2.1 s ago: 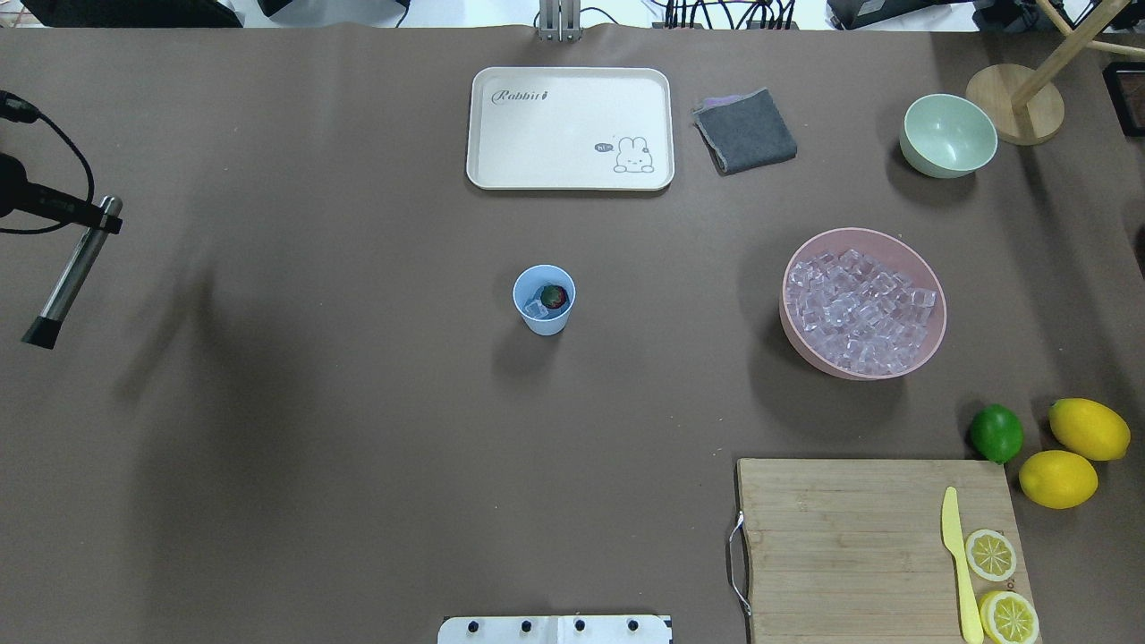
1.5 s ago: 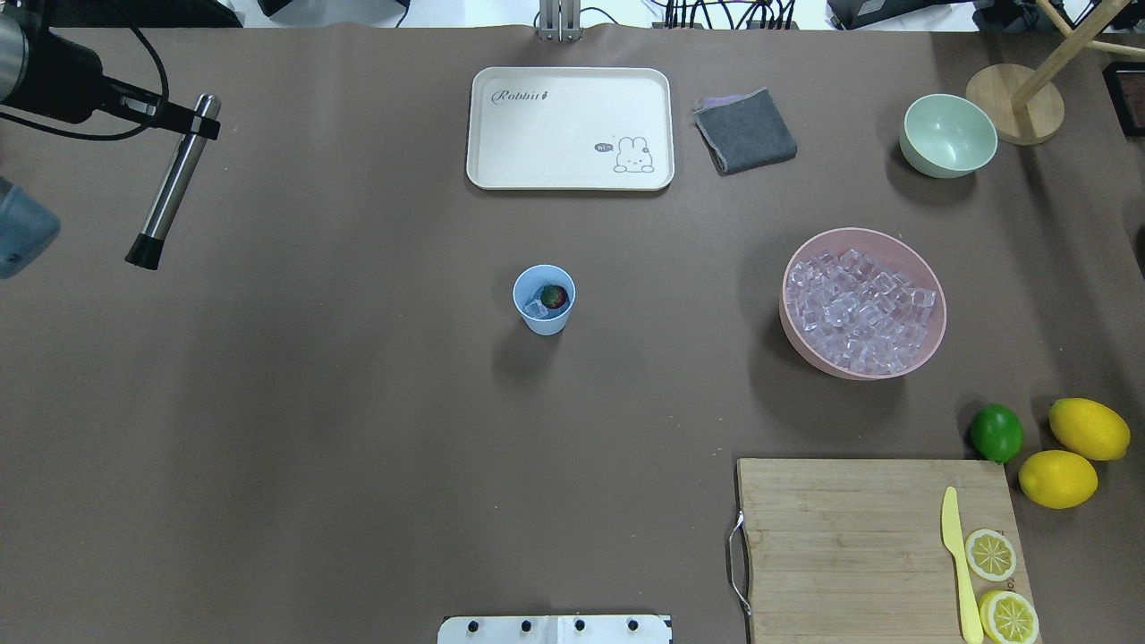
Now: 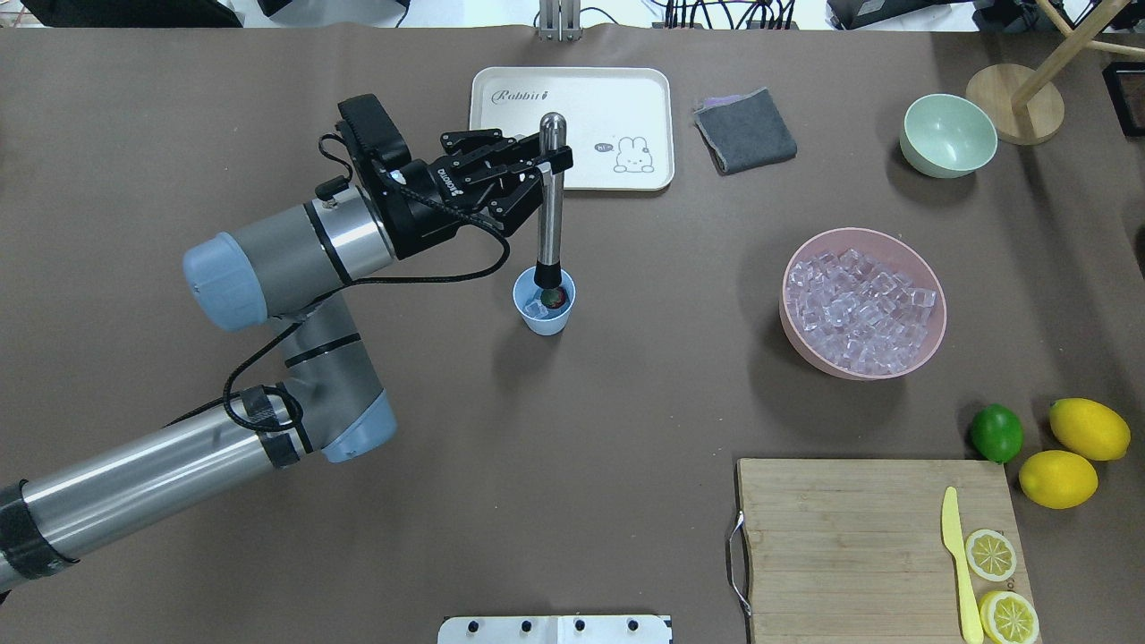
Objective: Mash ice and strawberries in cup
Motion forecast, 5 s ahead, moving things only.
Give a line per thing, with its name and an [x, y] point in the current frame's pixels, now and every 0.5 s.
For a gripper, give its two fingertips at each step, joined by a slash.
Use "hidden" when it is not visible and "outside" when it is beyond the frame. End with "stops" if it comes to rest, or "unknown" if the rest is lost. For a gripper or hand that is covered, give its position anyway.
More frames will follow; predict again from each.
steel muddler with black tip: [551, 200] [552, 206] [550, 239] [545, 218] [540, 216] [538, 250] [544, 235] [452, 209] [285, 269] [126, 290] [34, 292]
robot's left gripper: [553, 138]/[566, 153] [557, 144]/[571, 159] [560, 188]/[574, 204] [550, 157]/[564, 172] [546, 157]/[560, 173] [546, 198]/[560, 213] [545, 155]/[559, 170] [461, 126]/[475, 137] [317, 217]/[330, 224] [152, 216]/[167, 218] [27, 254]/[45, 258]

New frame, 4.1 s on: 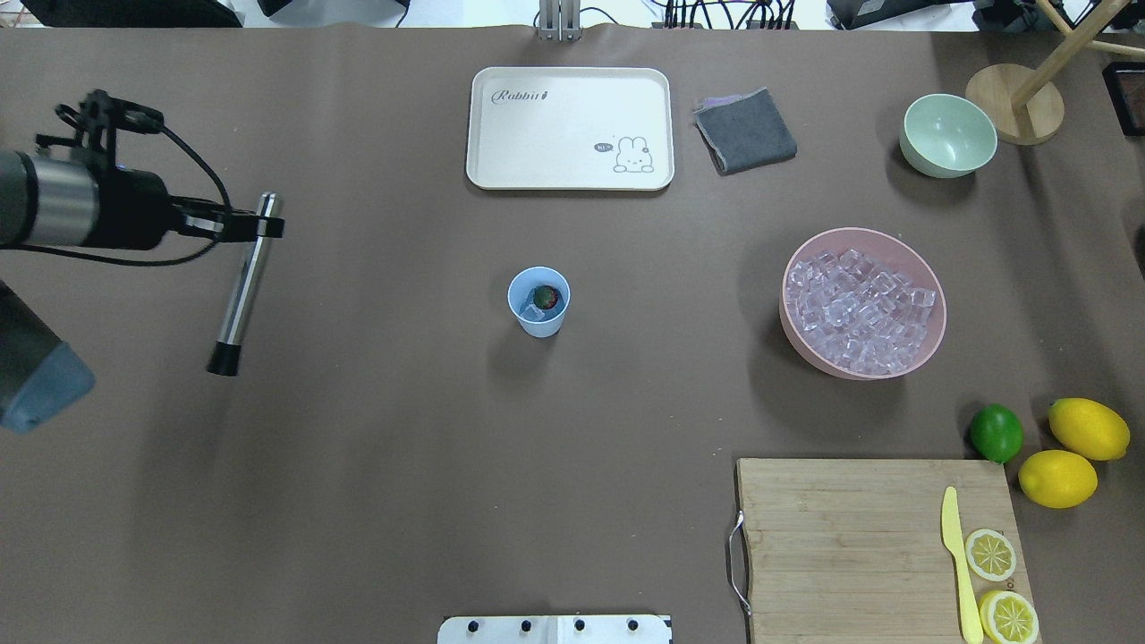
steel muddler with black tip: [247, 284] [93, 291] [32, 291] [20, 284] [9, 277] stops
robot's left gripper: [280, 220]/[293, 226] [123, 224]/[138, 226] [10, 260]/[28, 263] outside outside outside/[1, 224] outside outside outside outside outside

